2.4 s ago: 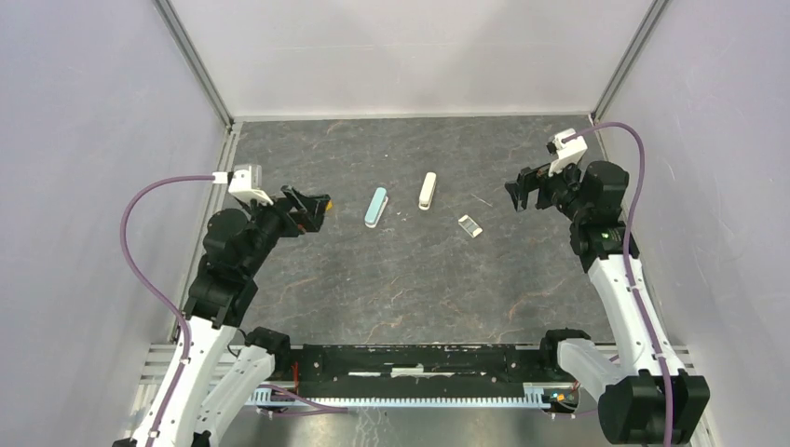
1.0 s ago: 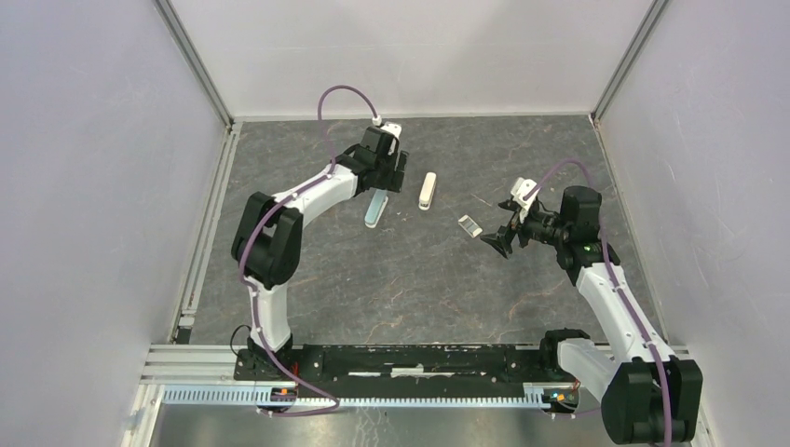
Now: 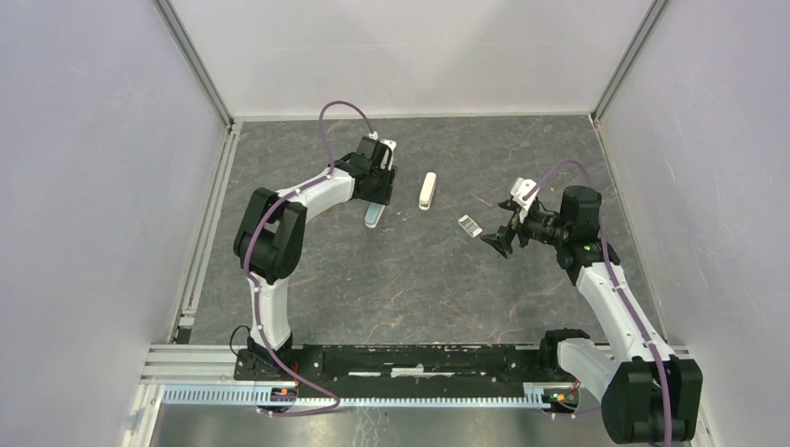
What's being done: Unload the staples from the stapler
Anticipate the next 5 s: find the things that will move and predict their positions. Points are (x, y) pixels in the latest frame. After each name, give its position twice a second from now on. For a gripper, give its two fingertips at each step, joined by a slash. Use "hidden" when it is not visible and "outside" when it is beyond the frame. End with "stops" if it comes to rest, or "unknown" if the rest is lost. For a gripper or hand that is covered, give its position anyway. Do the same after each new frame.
light blue stapler: (377, 207) (391, 228) (405, 248) (418, 265) (419, 262) (405, 259) (385, 257) (368, 253) (354, 249) stops
robot's left gripper: (375, 198)/(387, 201) (376, 201)/(384, 203) (393, 235)/(399, 239) (424, 254)/(429, 261) (426, 249)/(432, 256) (406, 239)/(412, 245) (370, 239)/(376, 238) (352, 243)/(358, 237) (338, 240)/(343, 233) (341, 247)/(345, 239) (342, 251)/(346, 243)
robot's right gripper: (481, 236)/(498, 205) (480, 235)/(497, 205) (453, 249)/(464, 228) (436, 259)/(445, 242) (441, 259)/(445, 256) (437, 266)/(449, 255) (438, 261)/(449, 236) (438, 262)/(449, 237) (413, 295)/(414, 258) (374, 275)/(381, 241) (359, 261)/(365, 241)

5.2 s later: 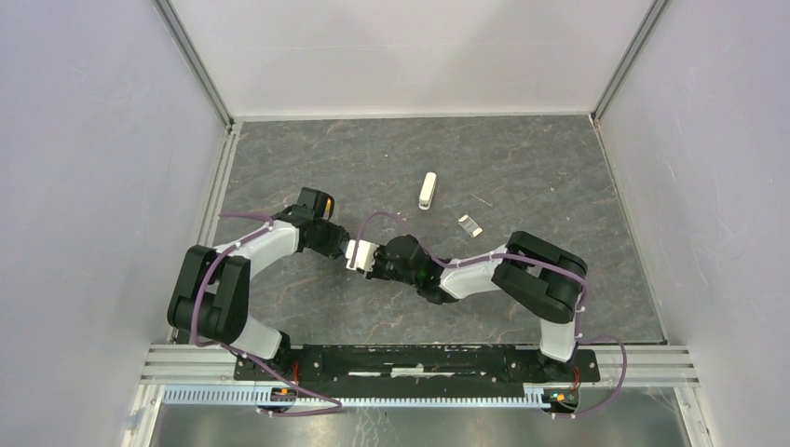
light blue stapler: (352, 248) hidden hidden (360, 210) (363, 183) (357, 178) (355, 175) (355, 175) hidden hidden (355, 175)
robot's left gripper: (343, 249)/(347, 241) (339, 237)/(342, 229) (349, 233)/(353, 226) (350, 200)/(357, 198) (365, 166)/(373, 170) (362, 165)/(368, 170) (346, 147)/(372, 160) (378, 156)/(404, 153) (417, 172)/(438, 175) (417, 187)/(435, 190) (424, 191)/(432, 193)
robot's right gripper: (365, 257)/(367, 249) (365, 249)/(367, 239) (366, 274)/(367, 241) (418, 250)/(422, 210) (425, 251)/(428, 213) (427, 255)/(430, 218) (431, 255)/(434, 219) (447, 233)/(457, 199) (454, 228)/(467, 197) stops

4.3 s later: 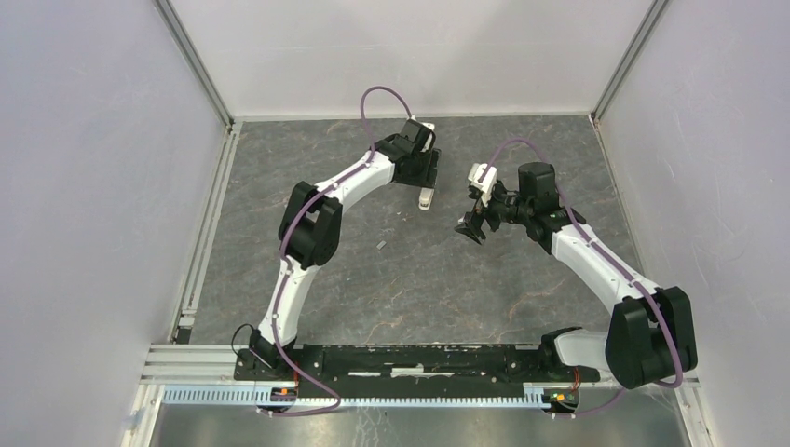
white stapler: (427, 190) (427, 190) (426, 191) (417, 184) (424, 203) (423, 218) (426, 231) (429, 232) (429, 231) (422, 223) (411, 244)
robot's left gripper: (414, 183)/(433, 186) (423, 190)/(436, 193) (424, 191)/(432, 193) (410, 192)/(417, 193) (412, 209)/(418, 211) (412, 220)/(416, 226) (417, 233)/(420, 240) (419, 233)/(421, 241) (422, 235)/(423, 242) (417, 232)/(419, 240) (393, 248)/(398, 255)
robot's right gripper: (456, 227)/(469, 197) (455, 228)/(469, 198) (454, 230)/(467, 200) (446, 234)/(459, 211) (443, 236)/(453, 212) (443, 247)/(448, 220) (435, 254)/(433, 230) (435, 260)/(429, 244) (435, 256)/(430, 244) (429, 242)/(429, 232) (431, 252)/(432, 241)

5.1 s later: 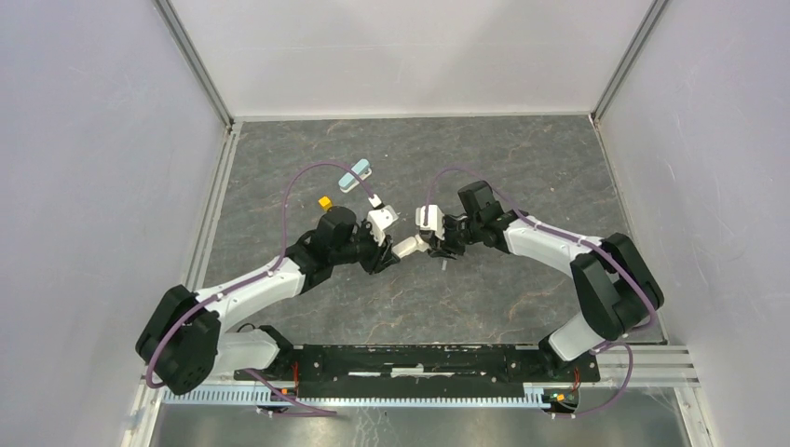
white stapler: (410, 247) (410, 248) (397, 238) (387, 194) (386, 177) stops
robot's left gripper: (392, 250)/(397, 256) (391, 252)/(397, 259) (391, 241)/(396, 246) (373, 194)/(380, 196) (381, 172)/(389, 175) (380, 172)/(387, 175) (375, 148)/(396, 156) (330, 165)/(362, 175) (337, 240)/(361, 245) stops
robot's right gripper: (432, 252)/(432, 241) (432, 254)/(432, 243) (431, 273)/(425, 242) (440, 242)/(446, 209) (442, 238)/(449, 206) (443, 238)/(450, 205) (444, 237)/(452, 205) (453, 232)/(464, 197) (460, 232)/(474, 203) (462, 221)/(475, 200) (464, 229)/(474, 213)

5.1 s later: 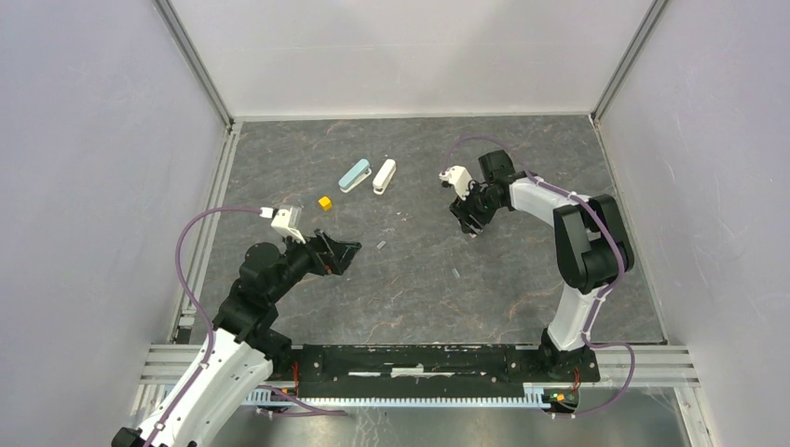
small white staple box: (470, 226) (469, 227) (454, 235) (445, 240) stops
robot's left gripper: (334, 240)/(358, 243) (334, 240)/(358, 243) (334, 240)/(358, 243) (349, 246)/(369, 248) (357, 256)/(380, 255) (372, 240)/(396, 243) (378, 236)/(395, 242) (381, 238)/(392, 243) (379, 238)/(388, 242) stops
robot's right gripper: (464, 230)/(473, 214) (461, 231)/(467, 221) (447, 237)/(450, 229) (433, 246)/(439, 222) (449, 228)/(454, 202) (458, 243)/(464, 215) stops

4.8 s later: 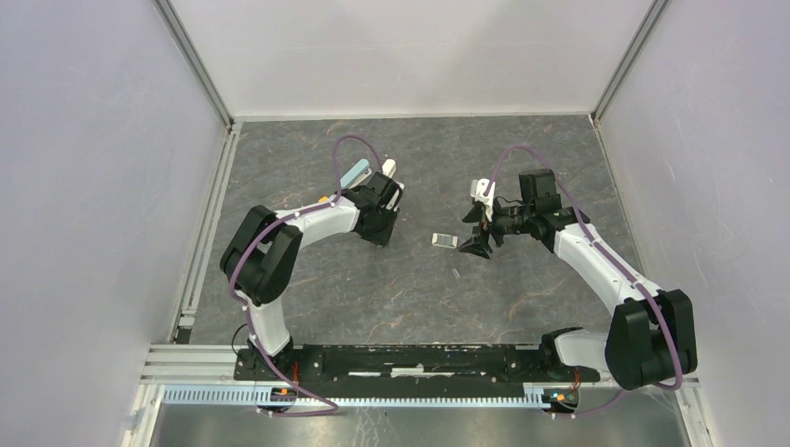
short strip of staples: hidden hidden hidden hidden hidden (409, 249) (421, 238) (431, 243) (436, 246) stops
robot's left gripper: (378, 242)/(385, 244) (380, 243)/(385, 245) (380, 244)/(385, 245) (381, 244)/(384, 245) (384, 250)/(385, 250) (406, 250)/(407, 250) (420, 236)/(421, 236) (433, 238)/(433, 238) (436, 241)/(437, 242) stops
robot's right gripper: (458, 248)/(463, 220) (458, 248)/(463, 221) (458, 248)/(463, 221) (458, 249)/(462, 222) (458, 249)/(462, 222) (449, 258)/(451, 235) (437, 263)/(435, 246) (436, 259)/(433, 245) (435, 254)/(433, 246) stops

